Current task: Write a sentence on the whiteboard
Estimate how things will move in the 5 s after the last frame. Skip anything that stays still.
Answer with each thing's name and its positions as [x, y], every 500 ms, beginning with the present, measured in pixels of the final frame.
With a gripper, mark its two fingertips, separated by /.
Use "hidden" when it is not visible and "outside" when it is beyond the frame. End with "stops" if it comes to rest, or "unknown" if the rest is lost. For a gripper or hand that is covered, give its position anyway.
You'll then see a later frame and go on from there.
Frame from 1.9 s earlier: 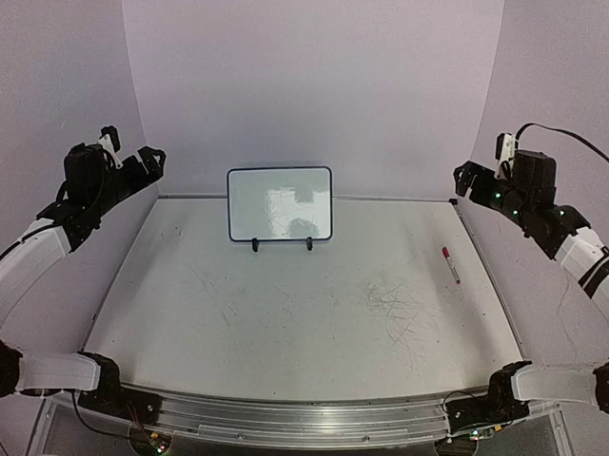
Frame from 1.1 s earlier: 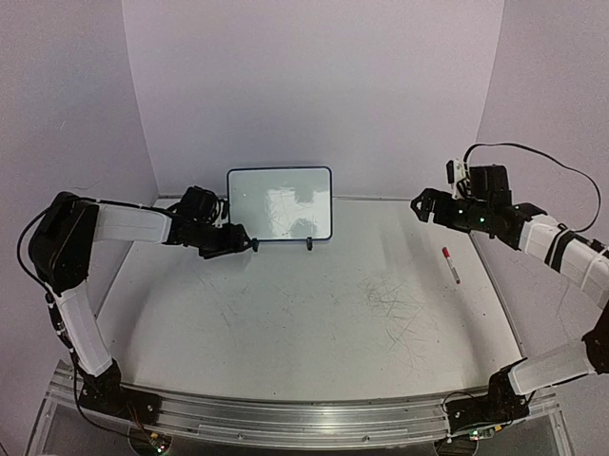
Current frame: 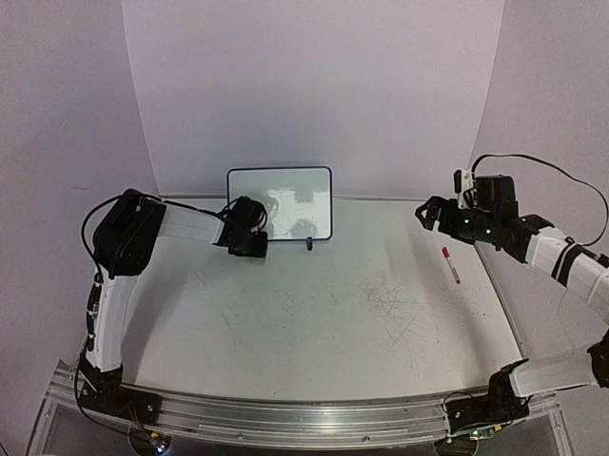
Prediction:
blue-framed whiteboard: [280, 204] [281, 204] [295, 227] [310, 250] [314, 260] [315, 268] stops
white marker pen: [452, 266] [452, 266] [452, 266] [452, 266] [452, 266] [452, 266] [452, 266] [452, 266] [452, 266] [453, 265] [435, 251]
left gripper: [265, 243]/[251, 242] [260, 244]/[254, 243] [273, 271]/[267, 270] [286, 299]/[280, 298] [290, 310]/[283, 309] [293, 318]/[283, 317] [298, 304]/[278, 297] [305, 275]/[269, 259] [299, 254]/[259, 239] [302, 242]/[261, 227] [311, 228]/[274, 215]
right gripper: [415, 212]/[424, 208] [416, 212]/[424, 209] [417, 223]/[426, 219] [418, 233]/[428, 230] [422, 241]/[431, 237] [427, 248]/[435, 244] [435, 250]/[442, 247] [445, 250]/[452, 246] [447, 263]/[457, 261] [449, 267]/[457, 267] [432, 254]/[438, 253]

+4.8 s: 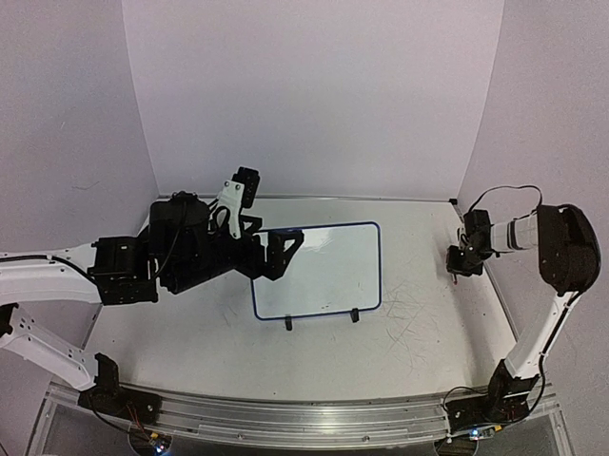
white marker pen: [452, 265] [410, 229] [371, 218] [343, 240] [335, 248] [334, 249] [331, 242] [325, 209] [322, 179] stops
red marker cap: hidden hidden [354, 192] [322, 217] [312, 226] [310, 229] [304, 222] [293, 193] [288, 169] stops
left gripper: [304, 235]/[262, 221] [321, 219]/[292, 206] [328, 208]/[308, 205] [322, 211]/[306, 225] [322, 222]/[313, 233] [320, 228]/[316, 235] [314, 222]/[313, 227] [302, 192]/[301, 193] [297, 168]/[295, 165] stops
right gripper: [448, 268]/[455, 268] [408, 234]/[413, 232] [371, 224]/[374, 219] [343, 245]/[346, 239] [336, 253]/[339, 247] [335, 254]/[337, 248] [334, 247]/[337, 242] [330, 216]/[333, 212] [320, 185]/[323, 179] [313, 179]/[316, 174] [310, 179]/[312, 174]

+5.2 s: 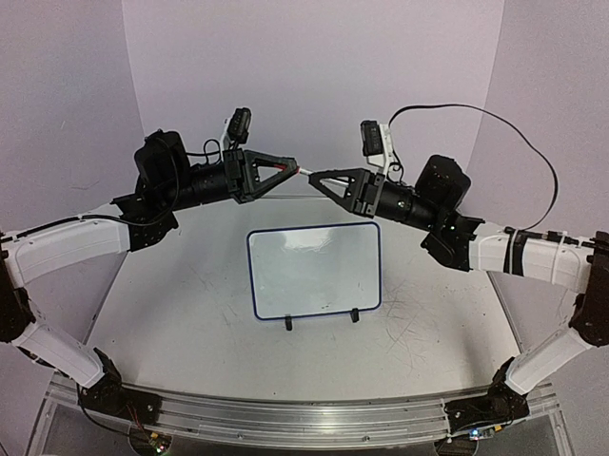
white marker pen: [323, 178] [322, 174] [321, 184] [430, 169] [433, 188] [430, 191] [428, 191] [427, 191] [425, 192] [424, 194] [433, 195]
red marker cap: [288, 168] [287, 166] [286, 175] [190, 150] [201, 265] [213, 295] stops
left gripper: [298, 167]/[295, 164] [297, 166]/[294, 162] [296, 175]/[294, 171] [202, 150]/[199, 146] [208, 267]/[206, 263] [219, 296]/[219, 292] [220, 302]/[220, 298] [216, 305]/[217, 300] [212, 304]/[215, 299] [205, 304]/[213, 296] [199, 291]/[208, 283]
right gripper: [308, 180]/[311, 174] [310, 173]/[313, 167] [312, 182]/[315, 177] [423, 169]/[428, 163] [426, 188]/[430, 183] [422, 191]/[426, 186] [422, 191]/[425, 186] [420, 191]/[424, 187] [419, 192]/[422, 188] [418, 194]/[422, 189] [426, 194]/[430, 190]

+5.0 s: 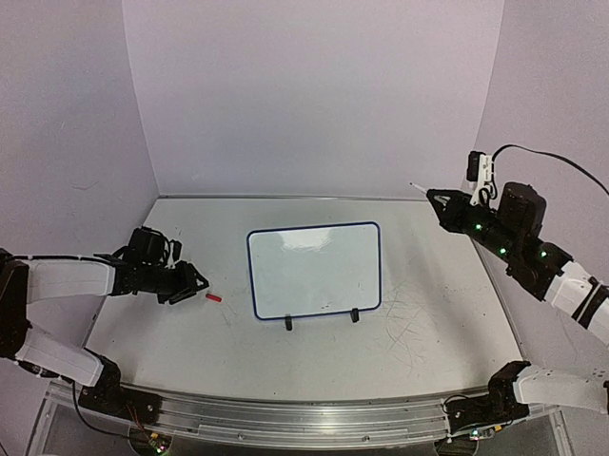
white marker pen: [433, 195] [441, 208] [446, 218] [433, 227] [371, 238] [309, 249] [301, 244] [298, 241] [283, 250] [275, 250] [271, 251]
left gripper: [199, 291]/[208, 283] [206, 259]/[196, 254] [204, 243]/[193, 240] [207, 237]/[198, 235] [224, 254]/[219, 251] [241, 272]/[240, 268] [255, 277]/[254, 272] [259, 276]/[258, 272] stops
right gripper: [426, 194]/[430, 190] [433, 207]/[437, 202] [439, 216]/[443, 211] [426, 225]/[430, 221] [363, 237]/[367, 233] [301, 249]/[304, 245] [293, 244]/[296, 239] [291, 241]/[294, 237] [276, 249]/[279, 245] [268, 249]/[271, 245] [264, 250]/[266, 246]

